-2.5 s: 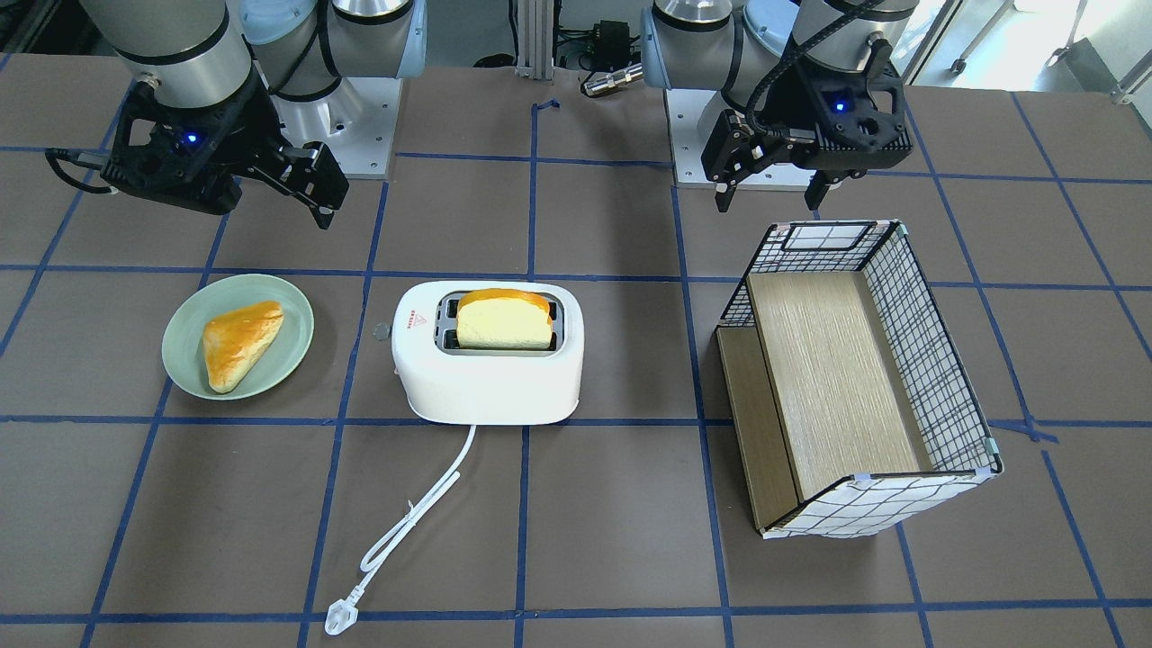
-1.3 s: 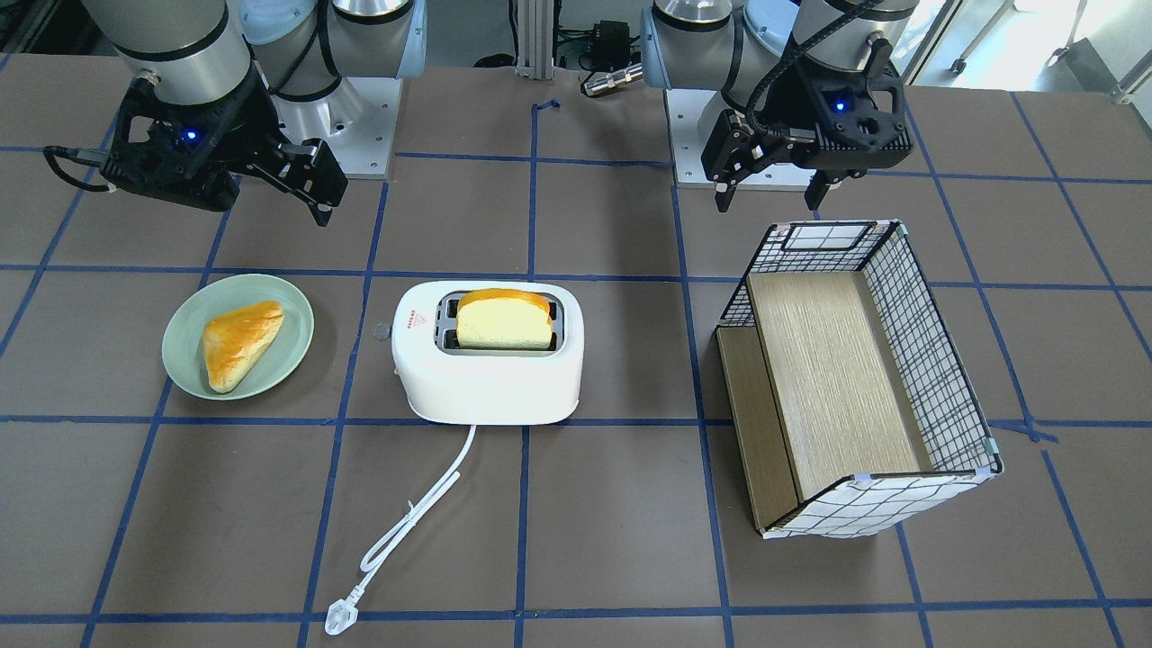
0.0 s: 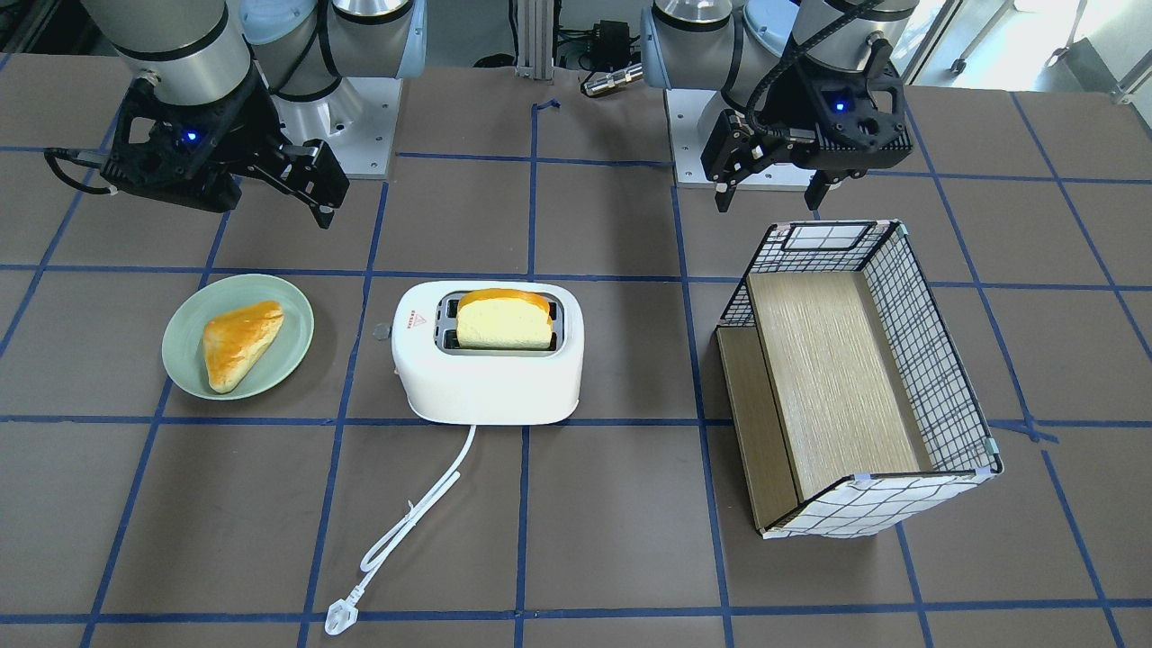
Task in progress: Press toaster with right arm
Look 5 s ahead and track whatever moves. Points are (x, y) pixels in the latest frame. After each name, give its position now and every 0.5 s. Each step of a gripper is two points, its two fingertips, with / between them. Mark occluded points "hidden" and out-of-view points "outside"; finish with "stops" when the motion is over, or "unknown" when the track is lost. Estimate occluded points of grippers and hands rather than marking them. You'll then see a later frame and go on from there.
robot's right gripper: (325, 222)/(240, 204) (325, 224)/(239, 205) (319, 228)/(245, 212) (291, 231)/(277, 228) (295, 250)/(295, 250) (324, 289)/(324, 289) (352, 315)/(352, 315) (365, 323)/(364, 323) (376, 330)/(376, 330) (382, 332)/(381, 332) (385, 334)/(385, 334)

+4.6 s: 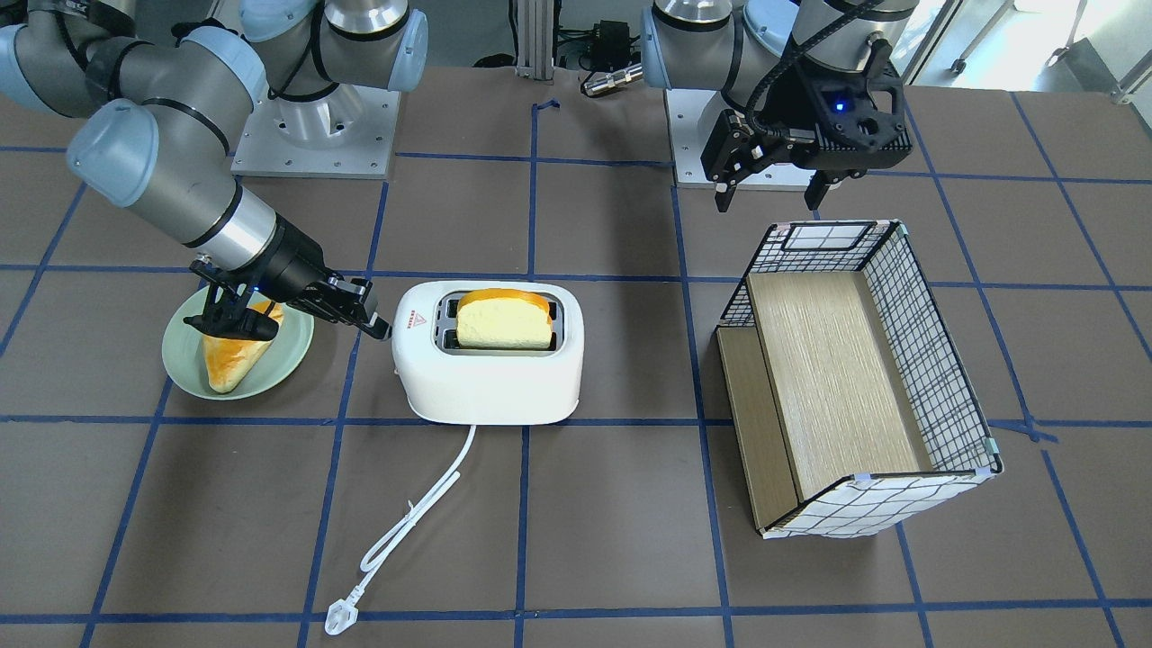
robot's right gripper: (383, 332)/(382, 332) (386, 335)/(385, 335) (388, 337)/(387, 337) (388, 340)/(388, 340) (389, 343)/(389, 343) (386, 344)/(386, 344) (371, 349)/(363, 349) (345, 332)/(294, 323) (291, 294)/(222, 279) (252, 262)/(175, 242) (258, 246)/(178, 223)

